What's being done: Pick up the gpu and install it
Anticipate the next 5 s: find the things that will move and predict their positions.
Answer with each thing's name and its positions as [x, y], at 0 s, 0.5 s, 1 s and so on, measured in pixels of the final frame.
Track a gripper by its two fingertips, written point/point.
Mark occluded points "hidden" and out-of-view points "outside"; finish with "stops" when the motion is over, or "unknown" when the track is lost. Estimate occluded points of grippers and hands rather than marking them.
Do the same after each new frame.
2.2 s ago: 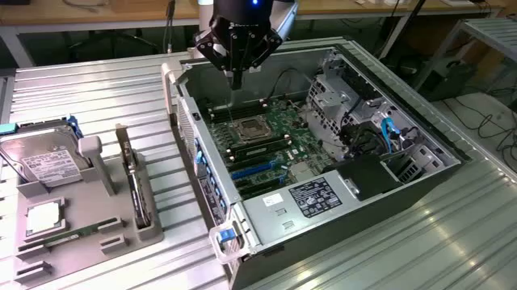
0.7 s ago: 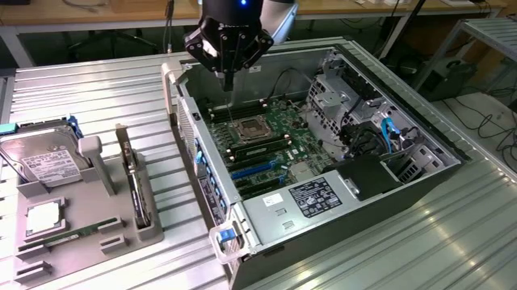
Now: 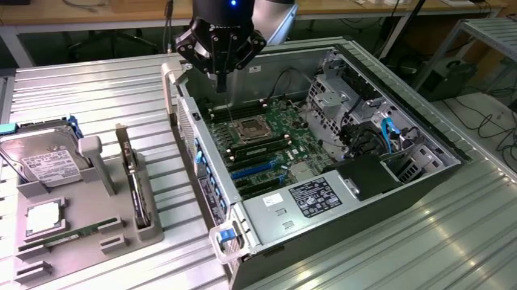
gripper: [220, 90]/[220, 90] [217, 91]/[216, 91] [214, 91]/[214, 91] [211, 92]/[210, 92] [207, 93]/[207, 93] [204, 93]/[204, 93] [202, 94]/[202, 94] [200, 94]/[199, 94] [198, 95]/[197, 95] [195, 96]/[195, 96] [194, 97]/[193, 97]

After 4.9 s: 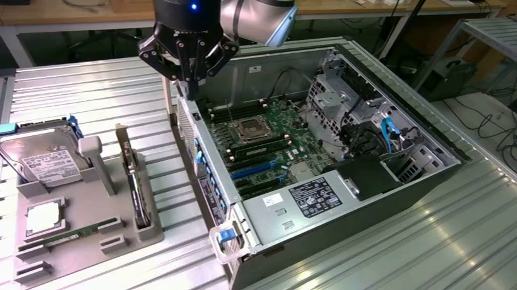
gripper: [194, 97]/[193, 97] [192, 98]/[192, 99] [190, 100]/[190, 100] [189, 101]/[188, 101] [186, 102]/[186, 102] [183, 103]/[183, 103] [181, 104]/[180, 104] [178, 105]/[177, 105] [174, 107]/[174, 107] [169, 108]/[169, 109] [163, 110]/[163, 110]

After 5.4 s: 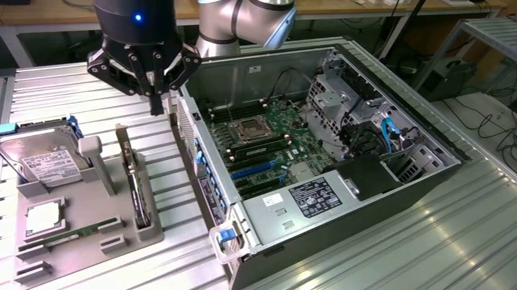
gripper: [159, 111]/[158, 112] [154, 113]/[154, 113] [149, 114]/[149, 114] [144, 115]/[144, 116] [139, 117]/[138, 117] [131, 118]/[130, 119] [124, 120]/[124, 120] [118, 121]/[118, 121] [112, 123]/[112, 123] stops

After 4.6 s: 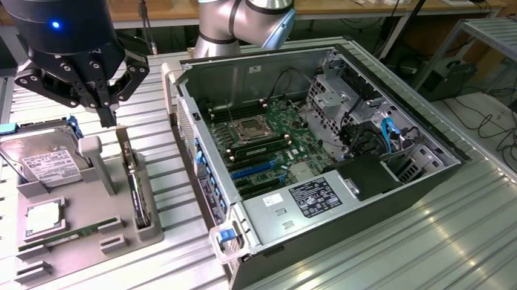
gripper: [111, 123]/[111, 123] [111, 123]/[111, 123] [111, 123]/[111, 123] [120, 122]/[102, 125] [129, 120]/[91, 125] [133, 120]/[87, 128] [134, 122]/[87, 130] [134, 123]/[89, 132] [135, 125]/[90, 134] [135, 127]/[91, 136] [136, 129]/[91, 138]

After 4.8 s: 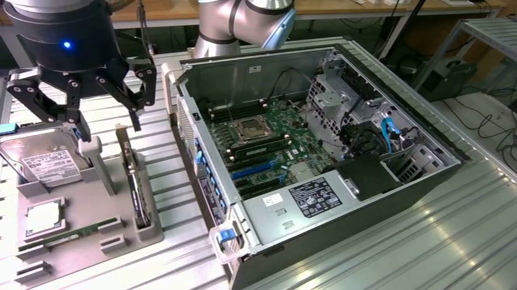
gripper: [136, 128]/[91, 137] [136, 130]/[92, 139] [137, 131]/[93, 141] [137, 133]/[93, 142] [137, 134]/[94, 143] [138, 135]/[94, 145] [138, 136]/[95, 146] [138, 137]/[95, 147] [139, 139]/[96, 148] stops

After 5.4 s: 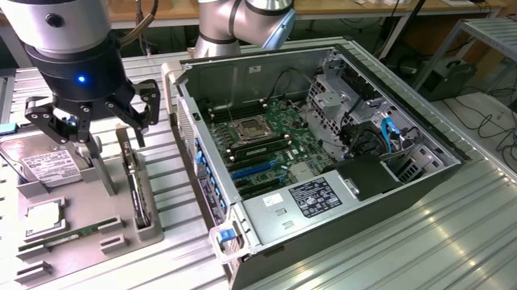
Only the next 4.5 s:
gripper: [140, 144]/[99, 154] [141, 146]/[100, 156] [141, 148]/[101, 158] [142, 150]/[102, 160] [142, 153]/[103, 162] [143, 155]/[103, 165] [143, 157]/[104, 167] [144, 158]/[105, 169] stops

